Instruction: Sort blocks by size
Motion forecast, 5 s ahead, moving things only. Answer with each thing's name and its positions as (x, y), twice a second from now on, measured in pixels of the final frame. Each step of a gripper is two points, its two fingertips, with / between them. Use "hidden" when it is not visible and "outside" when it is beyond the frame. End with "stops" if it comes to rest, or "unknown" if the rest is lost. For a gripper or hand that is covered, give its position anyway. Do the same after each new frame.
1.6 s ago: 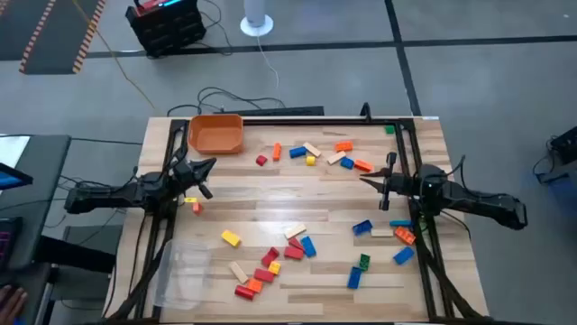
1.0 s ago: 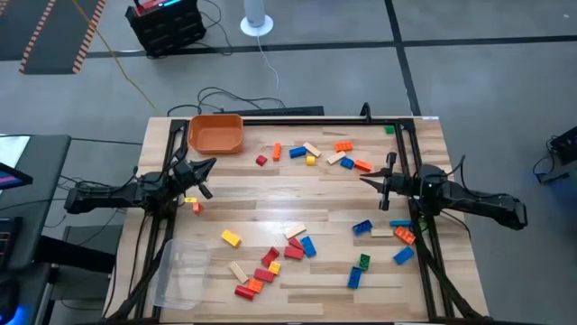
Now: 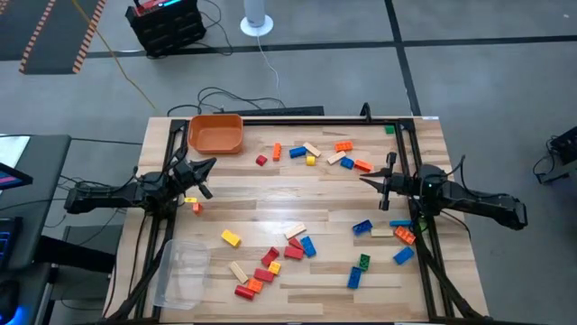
robot's left gripper: (218, 161)/(218, 161) (218, 161)/(218, 161) (220, 164)/(220, 164) (224, 183)/(224, 183) (232, 176)/(232, 176) (223, 185)/(225, 190) (200, 196)/(202, 211) (196, 202)/(197, 217) (194, 202)/(198, 216) (194, 204)/(197, 216) (202, 205)/(204, 212)
robot's right gripper: (359, 179)/(360, 175) (359, 179)/(360, 175) (360, 177)/(360, 173) (367, 166)/(367, 163) (360, 164)/(361, 161) (332, 186)/(334, 176) (328, 195)/(329, 181) stops

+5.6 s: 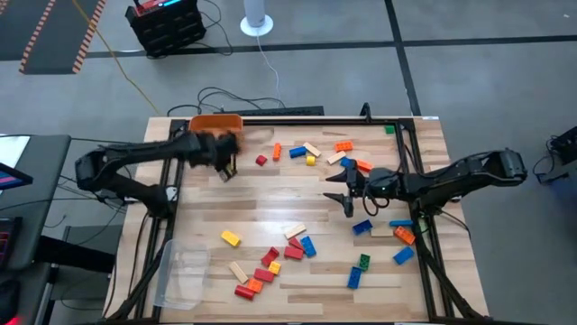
long red-orange brick: (277, 152) (277, 152) (277, 152) hidden hidden (268, 154) (264, 153) (261, 153) (261, 153) hidden hidden
robot's left gripper: (220, 153)/(224, 159) (202, 139)/(208, 145) (218, 126)/(226, 135) (268, 140)/(273, 151) (275, 142)/(281, 151) (274, 148)/(281, 156) (274, 148)/(277, 157) (266, 145)/(263, 158) (259, 143)/(252, 155) (265, 149)/(253, 156) (262, 152)/(252, 157)

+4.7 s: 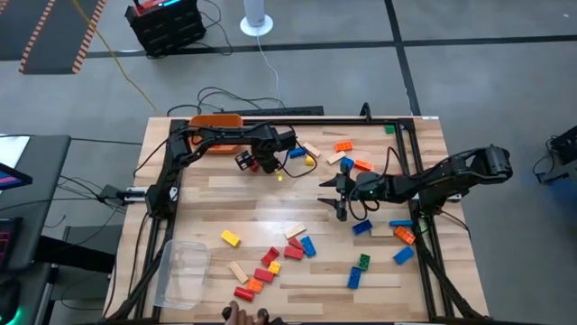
long red-orange brick: hidden hidden hidden hidden (210, 254) (203, 257) (197, 261) (195, 262) (196, 260) stops
robot's left gripper: (262, 151)/(250, 158) (259, 151)/(253, 154) (266, 159)/(263, 165) (239, 202)/(240, 209) (212, 249)/(214, 257) (193, 259)/(196, 268) (190, 253)/(193, 266) (195, 241)/(194, 254) (195, 231)/(193, 244) (189, 224)/(187, 237) (209, 229)/(207, 242)

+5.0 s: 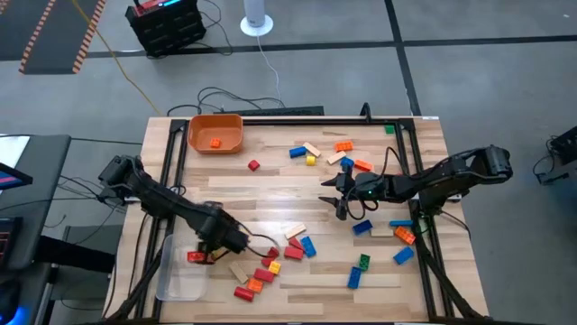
long yellow block: hidden (231, 237) hidden hidden hidden hidden hidden (178, 264) stops
robot's left gripper: (209, 229)/(207, 242) (236, 224)/(233, 238) (238, 230)/(230, 247) (231, 227)/(225, 240) (222, 225)/(220, 232) (208, 239)/(211, 247) (183, 251)/(188, 259) (178, 260)/(185, 272) (250, 269)/(251, 282) (245, 283)/(241, 298) (247, 288)/(244, 303)

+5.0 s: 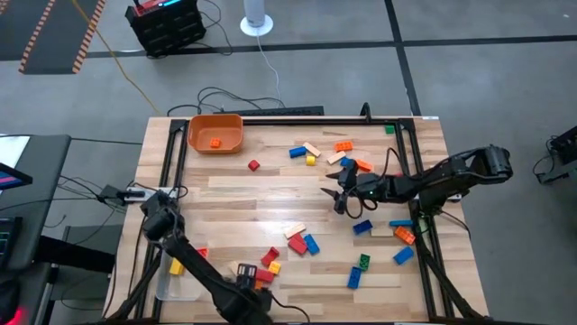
robot's left gripper: (247, 288)/(244, 303) (249, 288)/(246, 303) (249, 288)/(246, 302) (249, 289)/(246, 303) (245, 283)/(243, 295) (246, 286)/(244, 297) (241, 287)/(239, 298) (242, 289)/(241, 297) (240, 279)/(239, 288) (206, 257)/(207, 266) (185, 258)/(190, 267)

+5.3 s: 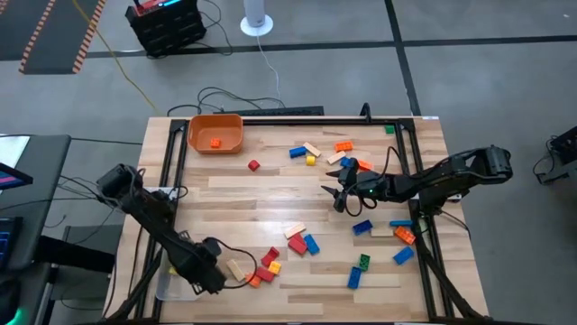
plain wooden block: (235, 270) hidden hidden hidden hidden hidden hidden hidden hidden (195, 253) (195, 253)
robot's left gripper: (186, 258)/(192, 270) (217, 259)/(222, 271) (239, 267)/(234, 280) (237, 264)/(230, 275) (235, 267)/(232, 273) (234, 265)/(232, 271) (195, 253)/(195, 263) (216, 255)/(219, 270) (253, 273)/(251, 288) (260, 282)/(257, 297) (262, 264)/(261, 278)

